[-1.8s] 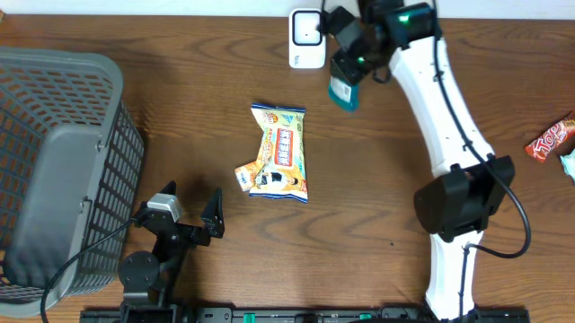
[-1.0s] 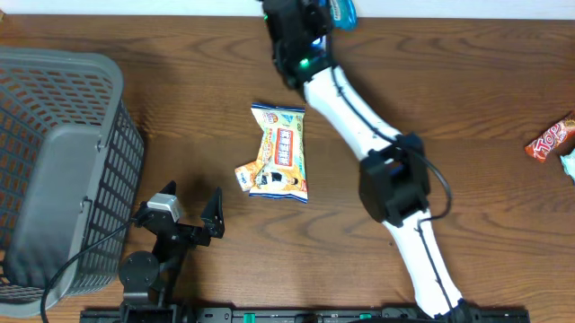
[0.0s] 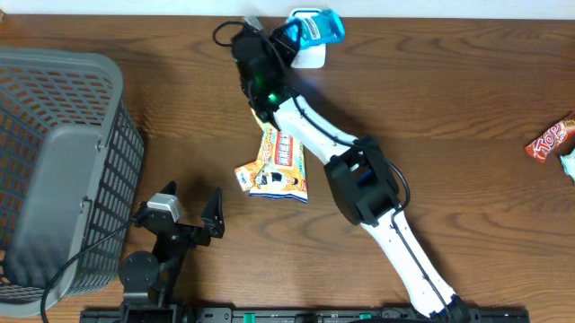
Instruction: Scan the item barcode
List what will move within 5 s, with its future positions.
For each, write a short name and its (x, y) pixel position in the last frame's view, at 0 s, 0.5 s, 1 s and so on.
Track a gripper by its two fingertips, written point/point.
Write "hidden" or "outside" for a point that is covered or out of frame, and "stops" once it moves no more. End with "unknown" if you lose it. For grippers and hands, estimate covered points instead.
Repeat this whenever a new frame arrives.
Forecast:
teal mouthwash bottle: (314, 30) (454, 69) (526, 97) (551, 116) hidden hidden (556, 119) stops
yellow snack bag: (279, 153) (279, 153) (279, 153) (279, 153) (279, 153) (279, 153) (279, 153) (279, 153) (281, 153) (285, 154) (294, 150)
red candy bar: (552, 138) (552, 138) (555, 144) (563, 157) hidden hidden (564, 160) stops
robot's right gripper: (294, 30)/(298, 23) (443, 47)/(453, 41) (533, 90)/(552, 89) (534, 80)/outside (470, 16)/(519, 34) (330, 67)/(378, 68) (299, 121)/(344, 118) (285, 148)/(326, 140) (252, 154)/(291, 144) (265, 149)/(286, 144) (285, 150)/(285, 150)

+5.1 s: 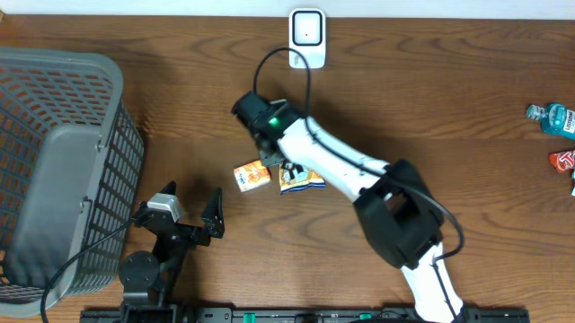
yellow snack bag: (296, 149) (316, 151) (330, 161) (333, 182) (339, 201) (353, 190) (348, 101) (331, 13) (347, 22) (349, 29) (417, 50)
robot's right gripper: (285, 150)/(285, 150) (315, 137)/(315, 137) (322, 172)/(322, 172) (325, 204)/(325, 204) (332, 207)/(332, 207) (350, 189)/(350, 189) (349, 101)/(349, 101) (345, 41)/(345, 41) (338, 28)/(339, 28) (339, 25)/(339, 25) (396, 46)/(396, 46)

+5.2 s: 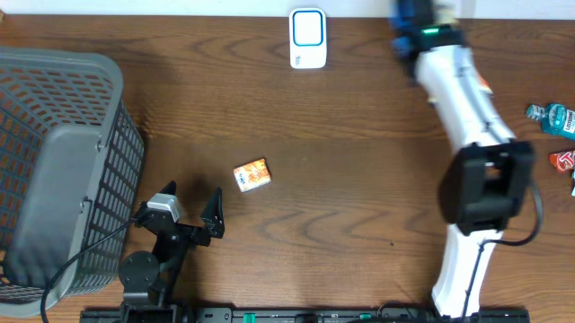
yellow snack bag: (456, 61) (517, 121) (513, 122) (509, 123) stops
small orange and white packet: (252, 175) (252, 175) (252, 175) (252, 175) (252, 175) (260, 179) (289, 181) (312, 172) (301, 171) (295, 174) (289, 177)
robot's right gripper: (456, 57)/(456, 57) (524, 123)/(525, 123) (519, 73)/(560, 98) (331, 109)/(364, 119) (247, 182)/(280, 169) (258, 173)/(259, 173) (299, 184)/(300, 184) (328, 160)/(327, 159) (297, 163)/(297, 163) (297, 163)/(297, 163) (295, 172)/(295, 171)

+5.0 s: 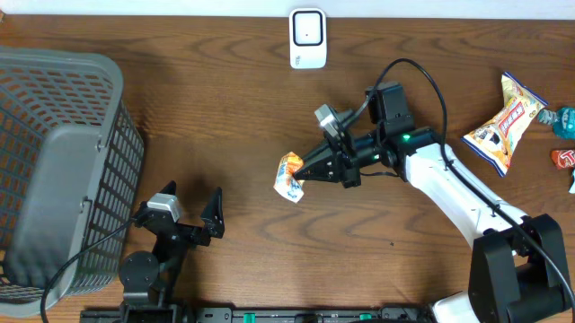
small orange and white packet: (289, 177) (299, 140) (309, 103) (315, 62) (309, 33) (315, 39) hidden hidden hidden (529, 134) (535, 147)
robot's right gripper: (295, 172)/(295, 171) (297, 178)/(297, 178) (314, 129)/(314, 129) (319, 74)/(319, 74) (307, 34)/(307, 34) (310, 38)/(310, 38) (443, 66)/(443, 66) (560, 157)/(560, 157) (572, 166)/(568, 187) outside (549, 86)/(573, 130)

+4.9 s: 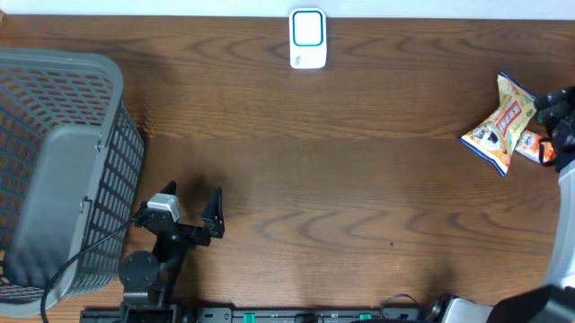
robot's left gripper: (175, 184)/(218, 190) (175, 184)/(218, 190) (175, 184)/(218, 190) (175, 184)/(218, 190) (175, 184)/(218, 190) (175, 184)/(218, 190) (175, 184)/(218, 190) (175, 184)/(218, 190) (175, 184)/(218, 190) (175, 184)/(218, 190) (150, 187)/(195, 183)
robot's right gripper: (560, 98)/outside (473, 96)/(507, 108) (448, 154)/(496, 133) (434, 173)/(486, 143) (417, 194)/(479, 162) (410, 188)/(468, 166) (410, 180)/(464, 167) (413, 185)/(464, 179) stops

